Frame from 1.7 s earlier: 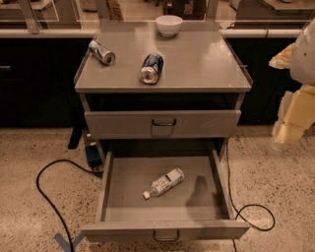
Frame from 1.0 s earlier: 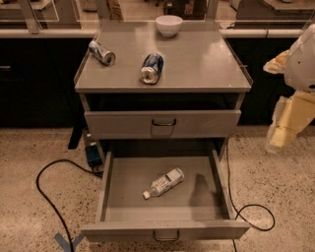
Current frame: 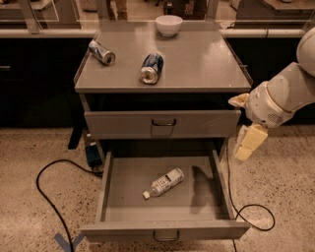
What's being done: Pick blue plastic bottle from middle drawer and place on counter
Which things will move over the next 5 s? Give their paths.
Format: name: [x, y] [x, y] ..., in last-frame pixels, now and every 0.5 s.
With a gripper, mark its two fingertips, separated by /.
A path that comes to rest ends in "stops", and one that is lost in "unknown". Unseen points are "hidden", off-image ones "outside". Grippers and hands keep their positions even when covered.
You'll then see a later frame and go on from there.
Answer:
robot gripper: [229, 101]/[238, 160] [217, 110]/[223, 168] [207, 117]/[208, 173] [201, 121]/[197, 174] [202, 122]/[196, 174] [203, 123]/[194, 174] [193, 129]/[188, 178] [179, 138]/[179, 184] [177, 139]/[180, 185] [181, 134]/[185, 182] [184, 129]/[189, 180]

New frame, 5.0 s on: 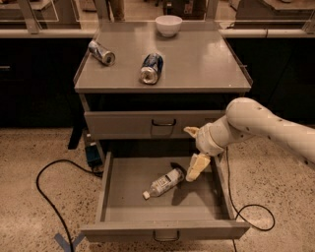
robot gripper: [184, 129]/[189, 180] [180, 136]/[187, 184] [177, 143]/[184, 189] [173, 149]/[181, 192] [170, 152]/[177, 194] [166, 156]/[174, 197] [165, 159]/[172, 199] [163, 163]/[170, 201] [160, 165]/[168, 202] [158, 167]/[166, 203] [158, 168]/[164, 205]

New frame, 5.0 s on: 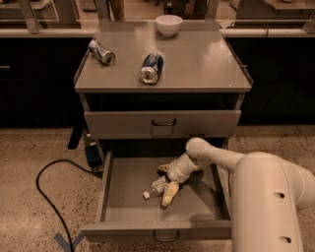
clear plastic bottle: [165, 183] [164, 187] [164, 187] [165, 185] [167, 181] [169, 178] [169, 171] [167, 153] [162, 123] [161, 101] [169, 87]
robot gripper: [158, 168]/[164, 205] [157, 176]/[161, 199] [157, 177]/[160, 194] [158, 175]/[161, 191] [160, 170]/[163, 188] [161, 167]/[164, 187] [161, 159]/[164, 180] [158, 140]/[162, 163] [150, 108]/[155, 133] [148, 87]/[152, 112] [156, 73]/[161, 96]

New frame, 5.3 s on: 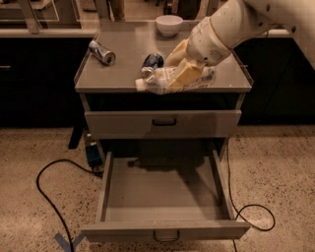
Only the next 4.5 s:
clear plastic bottle: [177, 80] [192, 78] [199, 75] [199, 73] [196, 72] [193, 72] [190, 66] [188, 68] stops
robot gripper: [164, 66]/[170, 88] [181, 66]/[185, 85] [188, 63]/[191, 82] [189, 61]/[192, 79] [187, 60]/[189, 78] [184, 59]/[186, 76] [181, 54]/[183, 72] [180, 56]/[181, 73] [181, 59]/[181, 75] [181, 59]/[181, 75]

